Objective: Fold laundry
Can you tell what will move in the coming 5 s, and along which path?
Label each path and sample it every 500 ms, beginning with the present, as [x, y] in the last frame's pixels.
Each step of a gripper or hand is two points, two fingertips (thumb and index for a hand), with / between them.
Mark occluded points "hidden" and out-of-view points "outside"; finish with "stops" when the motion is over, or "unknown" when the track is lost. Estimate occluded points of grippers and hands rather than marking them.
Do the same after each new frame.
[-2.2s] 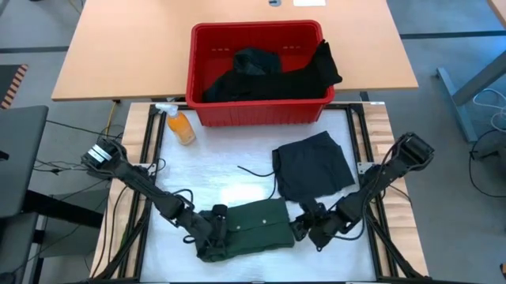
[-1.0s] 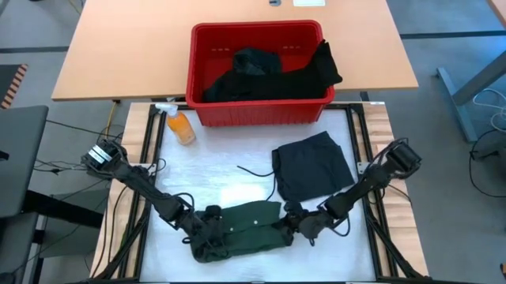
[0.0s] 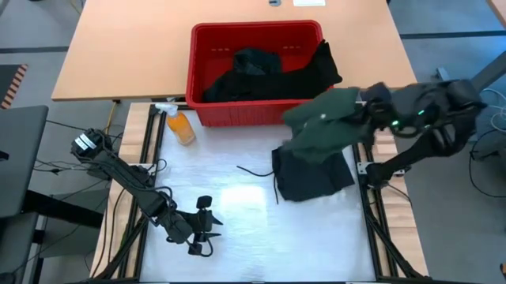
green button-up shirt: [324, 123] [322, 126] [327, 129] [334, 132] [335, 137] [310, 154] [308, 160] [307, 164] stops
dark drawstring shorts: [311, 167] [311, 167] [311, 167] [311, 167] [311, 168] [308, 174] [307, 177] stops
left gripper: [224, 224]/[222, 234] [227, 218]/[225, 228] [229, 214]/[228, 224] [231, 210]/[229, 220] [233, 207]/[231, 216] [234, 204]/[232, 214] [243, 192]/[242, 202] [257, 180]/[255, 190] [282, 168]/[279, 178] [288, 167]/[285, 176] [290, 166]/[287, 176]
right gripper: [348, 118]/[349, 121] [343, 110]/[343, 113] [336, 117]/[337, 120] [328, 127]/[329, 130] [316, 143]/[317, 146] [283, 179]/[284, 182] [289, 187]/[292, 193] [299, 194]/[301, 201] [319, 193]/[315, 200] [323, 198]/[317, 205] [323, 200]/[318, 206]

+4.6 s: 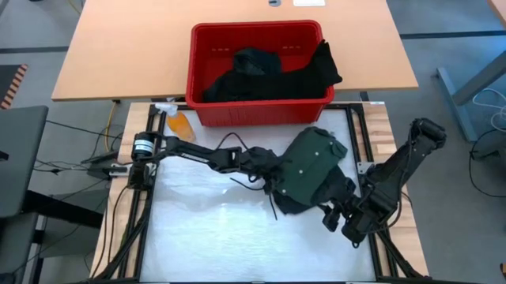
left gripper: [289, 166]/[286, 176] [290, 166]/[287, 176] [290, 170]/[286, 179] [290, 170]/[286, 179] [290, 177]/[287, 186] [288, 191]/[290, 198] [287, 204]/[292, 211] [286, 206]/[293, 212] [285, 200]/[293, 205] [290, 195]/[292, 198] [292, 169]/[293, 172]
right gripper: [323, 200]/[318, 206] [323, 200]/[318, 206] [323, 200]/[318, 206] [316, 208]/[313, 213] [313, 214]/[311, 217] [314, 215]/[312, 218] [316, 216]/[314, 219] [316, 217]/[314, 219] [315, 217]/[314, 219] [316, 219]/[314, 224] [320, 222]/[318, 233]

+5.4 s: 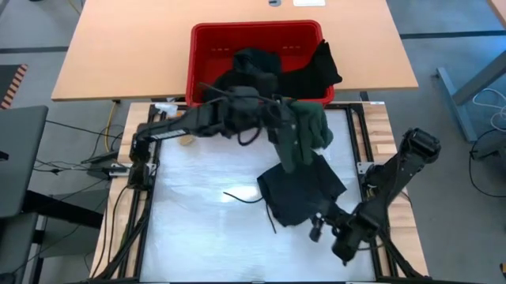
green button-up shirt: [303, 133] [298, 142] [293, 152] [312, 146] [318, 151] [310, 161] [313, 153] [322, 152] [326, 138] [334, 125] [318, 147]
left gripper: [296, 121]/[296, 124] [292, 132]/[291, 135] [288, 143]/[287, 146] [307, 128]/[306, 131] [315, 133]/[315, 136] [312, 148]/[312, 151] [317, 139]/[317, 142] [324, 142]/[324, 145] [327, 131]/[327, 134] [330, 119]/[330, 122] [304, 152]/[303, 155]
right gripper: [318, 207]/[314, 213] [316, 222]/[314, 226] [315, 236]/[315, 238] [314, 237]/[314, 240] [314, 238]/[314, 240] [313, 236]/[313, 239] [313, 235]/[313, 237] stops

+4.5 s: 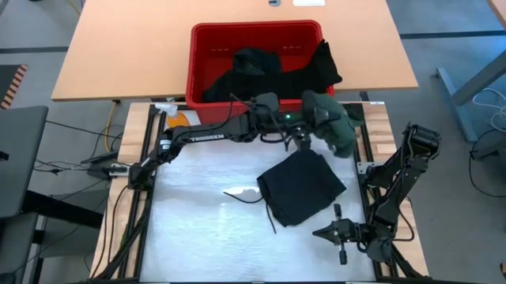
green button-up shirt: [334, 125] [318, 147] [303, 163] [296, 166] [291, 174] [290, 175] [292, 177] [296, 175] [306, 162] [308, 162] [316, 161]
dark drawstring shorts: [300, 187] [296, 189] [293, 190] [293, 190] [293, 191] [293, 192] [298, 189] [304, 182] [313, 164] [315, 164] [321, 162]
left gripper: [330, 119]/[330, 122] [304, 152]/[303, 155] [281, 175]/[280, 178] [276, 177]/[274, 180] [273, 207]/[271, 209] [268, 204]/[262, 212] [262, 200]/[257, 210] [257, 198]/[254, 208] [256, 195]/[253, 205] [254, 193]/[251, 203] [248, 180]/[246, 192]
right gripper: [312, 232]/[312, 234] [312, 231]/[312, 234] [311, 230]/[311, 232] [306, 224]/[306, 226] [303, 206]/[300, 214] [291, 202]/[289, 211] [291, 205]/[291, 210] [299, 202]/[299, 206] [314, 184]/[315, 187] [308, 176]/[309, 179] [314, 172]/[315, 176]

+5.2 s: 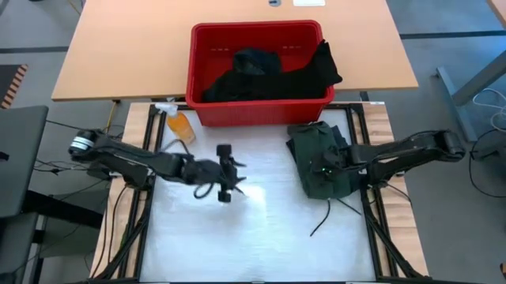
long black garment: [283, 80] [283, 80] [283, 80] [283, 80] [283, 80] [283, 80] [283, 80] [283, 80] [287, 65] [288, 64] [274, 134]
left gripper: [247, 166]/[247, 178] [230, 163]/[231, 176] [230, 174]/[229, 186] [231, 172]/[229, 184] [227, 165]/[226, 176] [227, 166]/[225, 178] [226, 167]/[224, 178] [225, 167]/[224, 178] [226, 168]/[224, 179] [226, 171]/[224, 183] [225, 182]/[223, 194]
right gripper: [318, 170]/[319, 175] [319, 148]/[323, 155] [314, 66]/[322, 72] [315, 58]/[324, 62] [316, 47]/[327, 49] [318, 48]/[329, 50] [319, 53]/[328, 54] [321, 57]/[326, 58] [359, 40]/[361, 42] [379, 48]/[381, 51] [299, 178]/[301, 181]
human hand: outside outside outside [331, 235]/[345, 224] [343, 238]/[354, 228] [341, 245]/[353, 234] [335, 235]/[349, 224] [343, 235]/[351, 223] outside outside outside

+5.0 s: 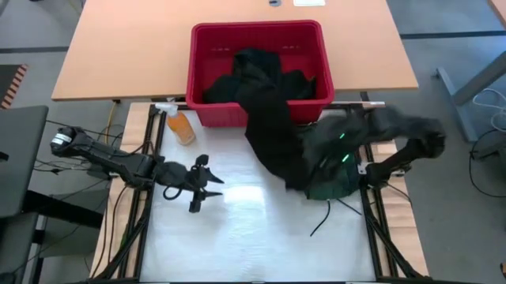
long black garment: [274, 134] [271, 162] [262, 172] [253, 178] [243, 183] [224, 192] [221, 202] [221, 203] [222, 206] [222, 210] [222, 211]
left gripper: [225, 182]/[223, 194] [246, 231]/[241, 243] [238, 249]/[234, 258] [222, 259]/[220, 265] [207, 269]/[206, 272] [183, 278]/[182, 281] [178, 280]/[176, 282] [181, 277]/[179, 280] [191, 271]/[189, 274] [202, 265]/[200, 269] [209, 262]/[206, 265]
right gripper: [299, 178]/[301, 181] [272, 235]/[274, 239] [268, 243]/[270, 249] [269, 239]/[272, 248] [271, 234]/[274, 247] [266, 202]/[268, 215] [257, 175]/[258, 188] [252, 169]/[253, 181] [254, 183]/[254, 191] [255, 196]/[256, 201] [256, 204]/[257, 207]

